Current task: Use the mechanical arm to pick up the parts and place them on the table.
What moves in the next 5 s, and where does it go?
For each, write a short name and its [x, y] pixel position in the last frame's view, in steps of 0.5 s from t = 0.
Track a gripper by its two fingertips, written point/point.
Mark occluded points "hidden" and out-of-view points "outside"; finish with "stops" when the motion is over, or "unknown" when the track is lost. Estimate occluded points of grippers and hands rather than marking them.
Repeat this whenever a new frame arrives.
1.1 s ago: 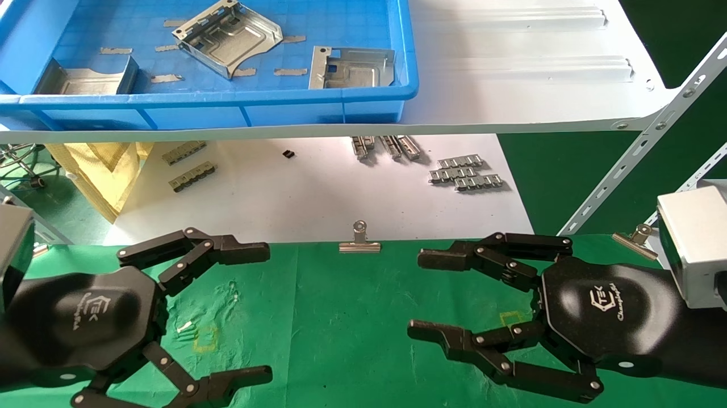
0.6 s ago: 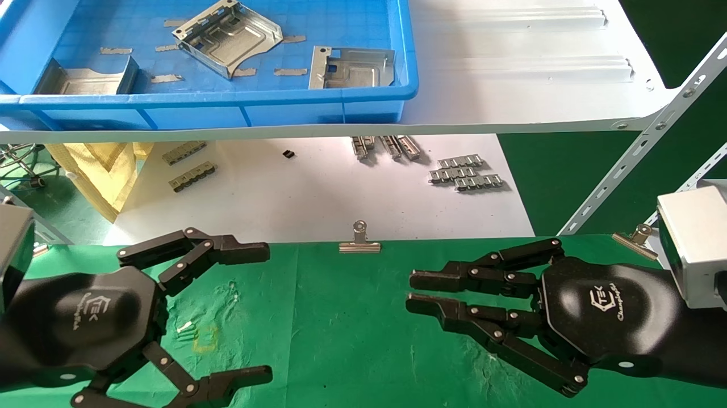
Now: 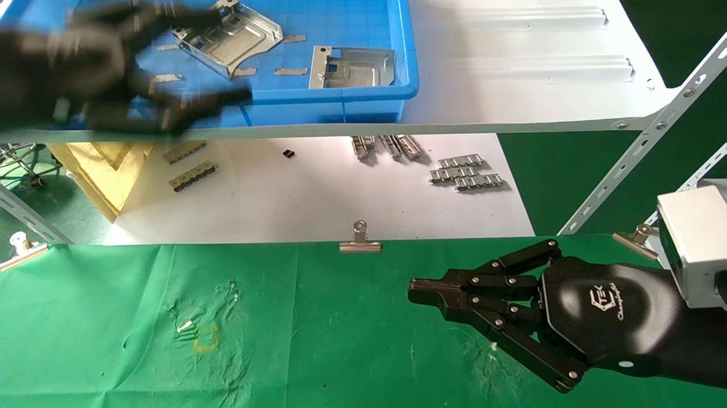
silver stamped metal bracket: [228, 39] [228, 39] [230, 39] [233, 39] [239, 54] [248, 94] [257, 134] [242, 243] [211, 359] [207, 340] [206, 338]
left gripper: [222, 16]/[251, 95] [234, 19]/[240, 55] [236, 22]/[231, 31] [226, 27]/[227, 32] [231, 41]/[234, 46] [250, 68]/[255, 75] [269, 94]/[276, 103] [259, 197]/[262, 210] [222, 317]/[222, 333] [218, 295]/[222, 315] [225, 277]/[231, 314]
right gripper: [410, 287]/[409, 295] [410, 287]/[409, 295] [410, 287]/[409, 295] [410, 287]/[409, 295] [412, 282]/[410, 301] [417, 269]/[411, 317] [423, 257]/[413, 333] [429, 246]/[417, 347] [434, 241]/[422, 355] stops

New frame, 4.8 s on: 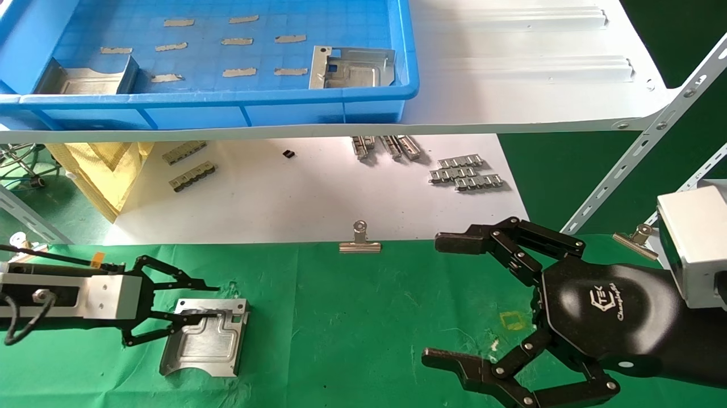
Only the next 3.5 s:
left gripper: [219, 288]/[224, 314] [234, 260]/[242, 314] [231, 249]/[241, 318] [242, 245]/[251, 324] [253, 241]/[262, 330] [262, 240]/[269, 340] [266, 246]/[271, 356] [270, 252]/[272, 373]

